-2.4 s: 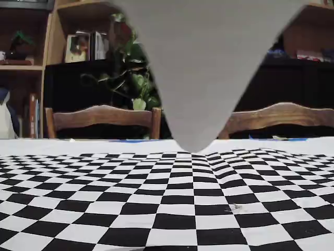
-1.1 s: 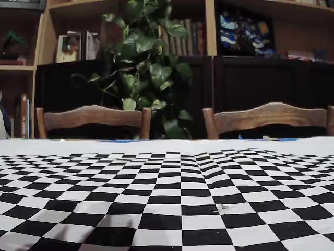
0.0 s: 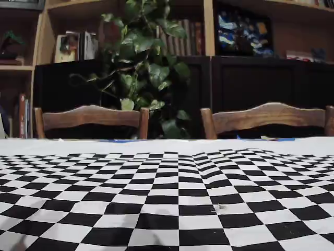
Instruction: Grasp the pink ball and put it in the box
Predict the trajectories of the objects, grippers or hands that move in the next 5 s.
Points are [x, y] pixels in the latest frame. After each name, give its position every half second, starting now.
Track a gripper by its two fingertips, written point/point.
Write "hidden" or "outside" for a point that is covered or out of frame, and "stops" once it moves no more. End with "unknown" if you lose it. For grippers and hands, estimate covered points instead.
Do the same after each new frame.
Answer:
pink faceted ball: hidden hidden hidden hidden hidden hidden [122, 200] [133, 200] [144, 200] stops
white robot gripper: outside outside outside outside outside outside outside outside [104, 9]/[207, 10] [97, 25]/[208, 23] [92, 47]/[209, 43]

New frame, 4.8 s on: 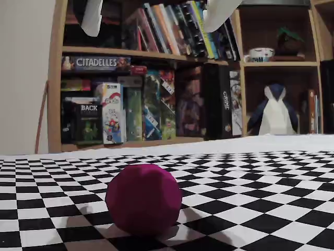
white robot gripper: [93, 35]/[208, 30] [91, 67]/[209, 62] [89, 99]/[210, 94] [87, 131]/[211, 127] [85, 153]/[213, 149] [84, 169]/[213, 167] [86, 179]/[213, 176] [88, 188]/[213, 185] [91, 198]/[212, 195] [93, 208]/[212, 206] [95, 214]/[211, 211]

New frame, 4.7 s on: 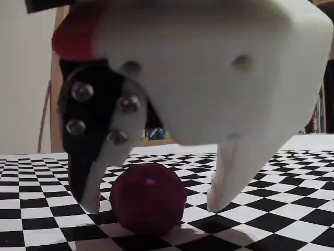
pink faceted ball: [148, 199] [149, 199] [151, 199] [152, 199] [160, 182] [168, 165] [176, 149] [175, 120] [175, 91] [175, 71] [174, 56]
white robot gripper: [94, 212]/[211, 210] [95, 215]/[211, 212] [96, 217]/[211, 214] [98, 219]/[211, 216] [111, 203]/[211, 200] [125, 187]/[210, 183] [138, 170]/[210, 166] [138, 143]/[210, 139] [137, 116]/[209, 111] [137, 96]/[208, 91] [137, 81]/[208, 76]

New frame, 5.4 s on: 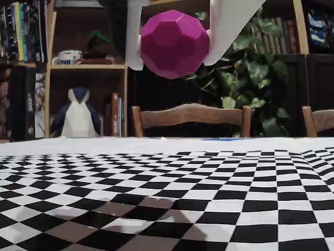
pink faceted ball: [174, 44] [174, 36] [174, 28] [174, 18] [174, 8] [174, 4] [173, 1] [170, 0] hidden hidden hidden
white robot gripper: [138, 68]/[208, 64] [138, 60]/[208, 55] [137, 52]/[208, 47] [137, 42]/[208, 37] [137, 32]/[208, 28] [136, 24]/[208, 19] [136, 16]/[207, 12] outside outside outside [23, 86]/[218, 91]

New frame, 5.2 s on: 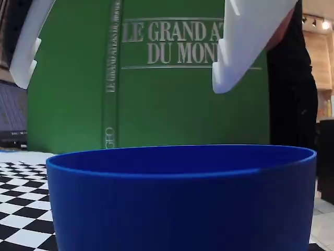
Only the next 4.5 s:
white robot gripper: [23, 86]/[218, 91] [51, 41]/[212, 41] [147, 3]/[210, 10] [170, 13]/[203, 18] [193, 24]/[196, 26] [191, 73]/[194, 75] [189, 122]/[193, 124] [190, 136]/[193, 139] [190, 151]/[194, 153] [190, 163]/[194, 165]

